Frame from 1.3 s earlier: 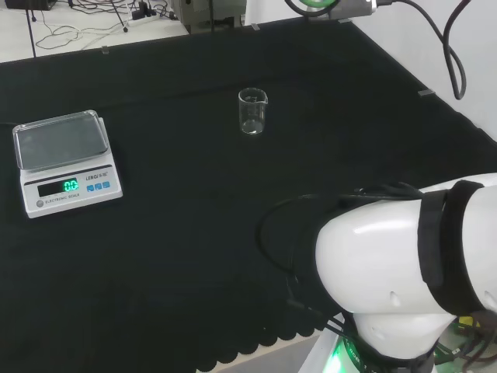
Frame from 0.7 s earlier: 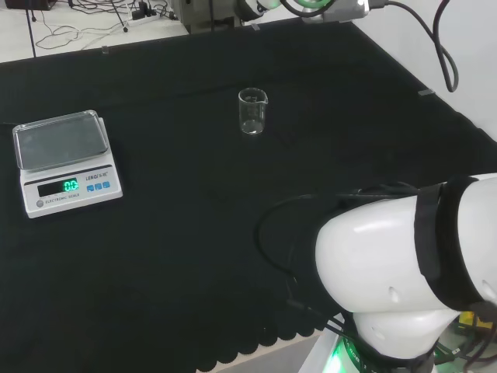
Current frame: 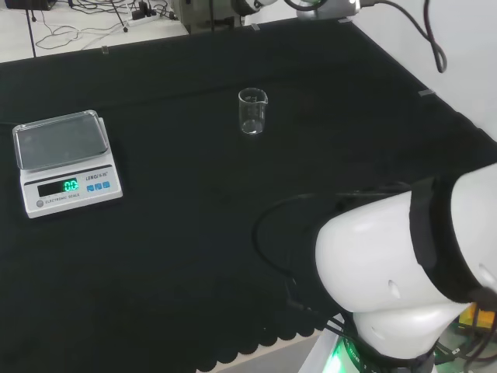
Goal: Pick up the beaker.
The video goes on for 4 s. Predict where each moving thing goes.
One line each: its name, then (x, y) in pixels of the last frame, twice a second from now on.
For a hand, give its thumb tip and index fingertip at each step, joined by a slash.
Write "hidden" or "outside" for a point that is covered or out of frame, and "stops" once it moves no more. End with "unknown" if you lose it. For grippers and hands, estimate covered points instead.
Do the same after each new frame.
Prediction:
white robot hand: (235, 15)/(297, 8) (234, 41)/(289, 37) (240, 61)/(291, 59) (245, 78)/(293, 76) (246, 87)/(293, 85) (240, 95)/(289, 92) (236, 104)/(283, 100) (231, 111)/(278, 106) (237, 121)/(275, 111)

